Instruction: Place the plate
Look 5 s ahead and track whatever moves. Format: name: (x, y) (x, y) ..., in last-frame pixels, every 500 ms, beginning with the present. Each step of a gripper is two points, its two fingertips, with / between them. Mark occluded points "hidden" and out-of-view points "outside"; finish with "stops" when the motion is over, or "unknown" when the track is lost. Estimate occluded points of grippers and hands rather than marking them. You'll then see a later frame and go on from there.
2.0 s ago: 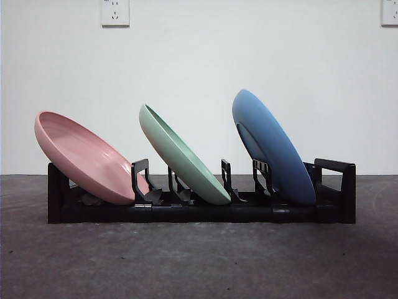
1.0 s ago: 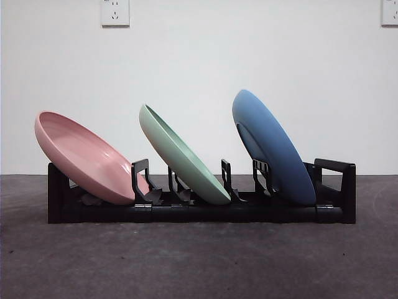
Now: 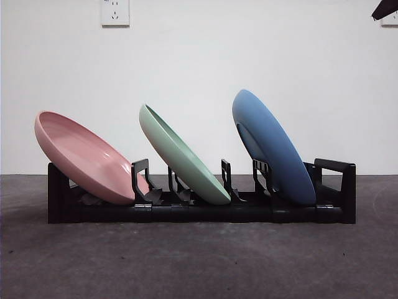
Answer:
blue plate: (274, 147) (274, 147) (274, 147) (273, 145) (271, 141) (280, 69) (307, 67) (261, 128) (187, 211) (184, 247) (183, 262)
right gripper: (372, 17)/(375, 20) (323, 27)/(336, 35) (243, 63)/(276, 77) (232, 96)/(255, 102) (238, 102)/(244, 98) outside (292, 32)/(296, 25) (275, 136)/(276, 123) (221, 226)/(217, 207) (262, 199)/(256, 181) outside

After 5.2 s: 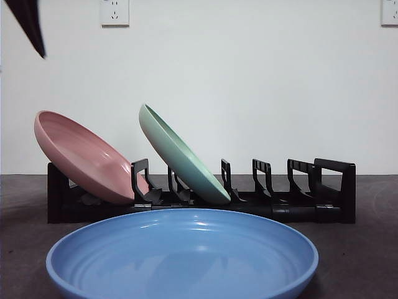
pink plate: (91, 158) (91, 158) (78, 139) (57, 92) (33, 59) (22, 69) (49, 124) (108, 175) (176, 218) (178, 246) (178, 252)
left gripper: (44, 58)/(0, 72) (62, 108)/(33, 113) (41, 108)/(29, 108) (12, 61)/(5, 63) outside outside outside outside (83, 191)/(73, 194) (79, 229)/(69, 231) (90, 210)/(30, 227)

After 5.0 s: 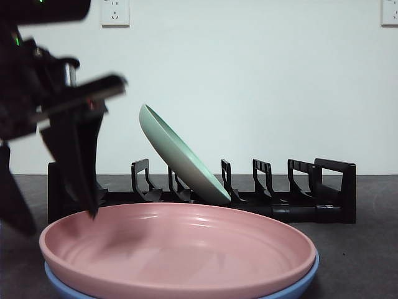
green plate: (183, 156) (183, 156) (183, 156) (183, 156) (182, 153) (173, 103) (169, 50) (212, 60) (243, 112) (197, 190) (187, 238)
left gripper: (93, 217)/(31, 235) (7, 43)/(0, 59) outside outside outside outside outside outside outside outside outside
right gripper: outside outside (183, 53)/(218, 67) (128, 94)/(161, 102) (131, 116)/(151, 117) (131, 65)/(138, 61) outside outside (245, 109)/(245, 96) (243, 213)/(235, 193) (218, 213)/(209, 191)

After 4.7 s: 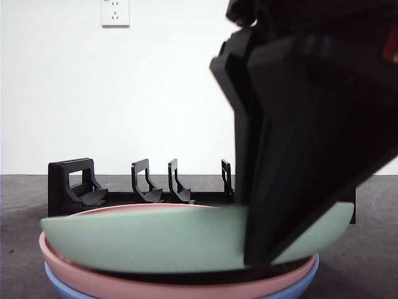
green plate: (197, 235) (182, 240) stops
right gripper: (255, 265)/(244, 243) (199, 180)/(191, 158) (315, 82)/(340, 71) (348, 80)/(356, 80) (356, 79)/(360, 82) (355, 79)/(360, 82) (356, 79)/(360, 82) outside outside outside outside

